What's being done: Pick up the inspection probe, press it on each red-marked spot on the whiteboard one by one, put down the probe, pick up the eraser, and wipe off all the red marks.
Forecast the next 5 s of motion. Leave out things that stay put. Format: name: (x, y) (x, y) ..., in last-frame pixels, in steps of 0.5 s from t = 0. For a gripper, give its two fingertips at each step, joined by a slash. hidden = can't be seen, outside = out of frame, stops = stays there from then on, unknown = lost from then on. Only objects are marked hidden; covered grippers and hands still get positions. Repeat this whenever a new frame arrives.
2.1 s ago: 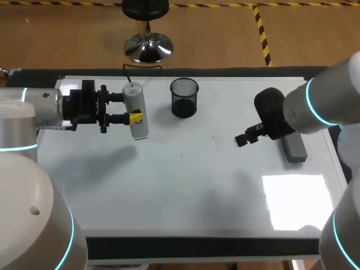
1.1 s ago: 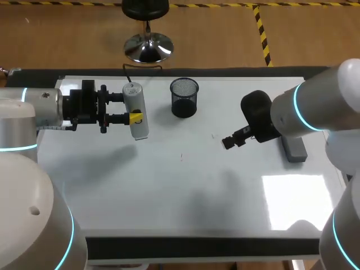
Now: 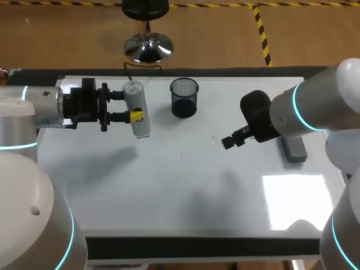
white inspection probe with cable: (137, 109) (139, 97) (148, 84) (156, 71) (164, 60) (173, 56) (182, 57) (184, 60) (183, 64) (182, 70) (182, 76)
robot's left gripper: (142, 97)/(143, 111) (144, 86)/(144, 99) (154, 73)/(153, 85) (161, 57)/(159, 68) (171, 49)/(168, 60) (180, 45)/(177, 55) (189, 47)/(186, 57) (191, 50)/(188, 60) (190, 53)/(187, 63) (189, 61)/(185, 71) (189, 67)/(185, 76)

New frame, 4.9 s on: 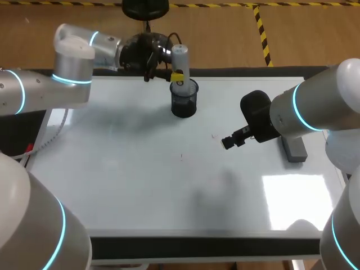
white inspection probe with cable: (181, 74) (183, 78) (184, 80) (183, 83) (182, 83) (183, 83) (181, 82) stops
robot's left gripper: (188, 65)/(184, 75) (190, 69)/(187, 79) (191, 71)/(187, 82) (190, 74)/(186, 84) (189, 75)/(185, 84) (190, 75)/(186, 84) (192, 71)/(186, 87) (192, 69)/(185, 86) stops

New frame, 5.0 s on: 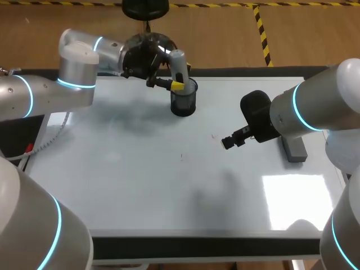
robot's left gripper: (190, 67)/(184, 84) (189, 68)/(184, 83) (188, 68)/(183, 82) (186, 69)/(183, 82) (185, 68)/(182, 81) (184, 68)/(181, 80) (180, 67)/(177, 80) (174, 67)/(172, 80) (166, 68)/(164, 81) (157, 63)/(157, 77) (144, 58)/(145, 72)

